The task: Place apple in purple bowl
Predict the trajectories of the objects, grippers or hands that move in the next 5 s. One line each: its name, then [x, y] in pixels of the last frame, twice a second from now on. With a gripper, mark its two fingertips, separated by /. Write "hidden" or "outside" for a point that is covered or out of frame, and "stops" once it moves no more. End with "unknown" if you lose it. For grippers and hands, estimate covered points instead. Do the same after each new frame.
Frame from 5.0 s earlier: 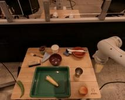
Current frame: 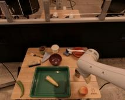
robot's right gripper: [87, 82]/[76, 69] [86, 83]/[75, 71] [84, 84]/[72, 72] [83, 85]/[71, 73] [81, 85]/[71, 75] [83, 87]/[71, 76] [86, 90]/[73, 80] [88, 91]/[75, 82] [88, 91]/[75, 84] [89, 93]/[77, 86] [85, 89]/[81, 87]

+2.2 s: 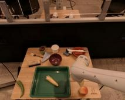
red-yellow apple: [83, 91] [83, 91] [83, 91] [83, 91] [83, 91] [82, 91] [82, 91] [82, 89] [82, 88] [82, 86] [81, 85]
robot's right gripper: [81, 86]/[70, 75] [84, 88]/[71, 77] [87, 90]/[74, 81] [89, 91]/[75, 82] [89, 92]/[75, 84] [87, 90]/[78, 85] [85, 89]/[81, 87] [87, 89]/[81, 85] [87, 87]/[82, 84] [88, 86]/[81, 82] [86, 84]/[82, 82]

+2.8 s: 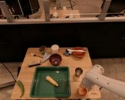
red-yellow apple: [82, 91] [82, 90] [82, 88] [82, 87] [82, 85] [81, 84] [81, 82] [81, 81] [81, 80] [81, 78] [80, 77]
robot's right gripper: [85, 89]/[81, 87] [86, 88]/[82, 85] [87, 88]/[81, 85] [87, 86]/[82, 83] [88, 85]/[81, 82] [85, 84]/[82, 82] [84, 81]/[82, 80] [84, 80]/[81, 78] [84, 78]/[80, 77] [82, 76]/[80, 75] [82, 74]/[79, 73]

